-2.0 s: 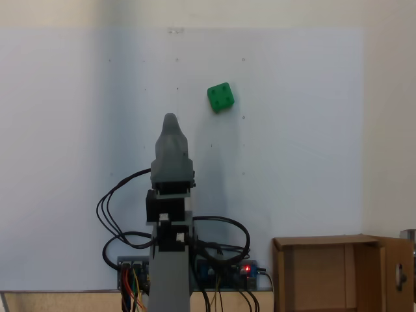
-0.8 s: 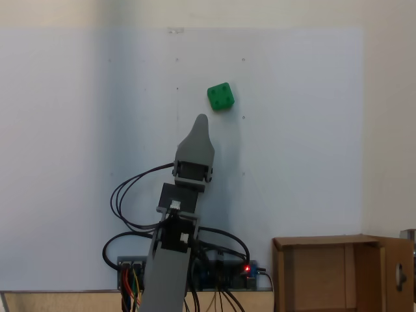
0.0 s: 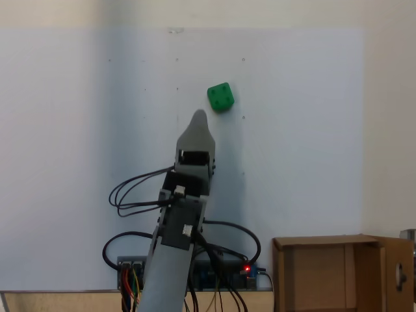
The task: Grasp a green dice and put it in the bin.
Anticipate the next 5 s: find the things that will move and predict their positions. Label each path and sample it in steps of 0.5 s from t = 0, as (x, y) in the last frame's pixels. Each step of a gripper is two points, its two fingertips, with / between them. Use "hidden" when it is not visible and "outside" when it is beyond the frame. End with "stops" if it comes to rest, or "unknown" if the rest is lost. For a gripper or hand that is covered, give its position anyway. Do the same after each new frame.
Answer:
gripper: (200, 106)/(200, 133) (196, 81)/(199, 117) (189, 96)/(196, 133) (195, 95)/(205, 131) (201, 85)/(211, 120) (205, 77)/(214, 113) (206, 74)/(215, 109) (207, 75)/(218, 109) (210, 68)/(221, 102) (211, 78)/(221, 111) (214, 67)/(225, 103)

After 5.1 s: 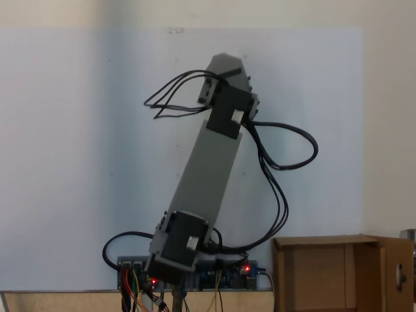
gripper: (217, 63)/(227, 99) (214, 68)/(225, 102) (210, 75)/(220, 108) (210, 74)/(221, 107) (211, 76)/(221, 108) (211, 76)/(221, 108) (213, 75)/(222, 106) (216, 83)/(220, 108) (219, 89)/(220, 105) (262, 74)/(258, 93) (338, 145)/(321, 157)

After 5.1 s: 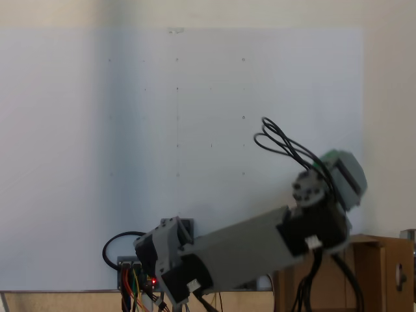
green dice: (331, 166) (351, 242) (348, 281) (338, 287) (331, 286) (335, 291) stops
gripper: (349, 162)/(329, 172) (380, 261)/(357, 259) (364, 290)/(344, 285) (343, 285)/(325, 281) (346, 288)/(328, 283) outside/(353, 298) outside outside/(415, 177) (321, 33)/(295, 59) (176, 32)/(174, 63) (159, 59)/(161, 84)

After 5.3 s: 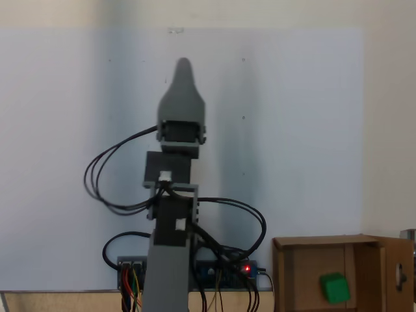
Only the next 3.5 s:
gripper: (188, 58)/(185, 77) (188, 76)/(186, 84) (188, 84)/(186, 95) (186, 98)/(184, 101) (184, 119)/(183, 110) (181, 149)/(181, 127) stops

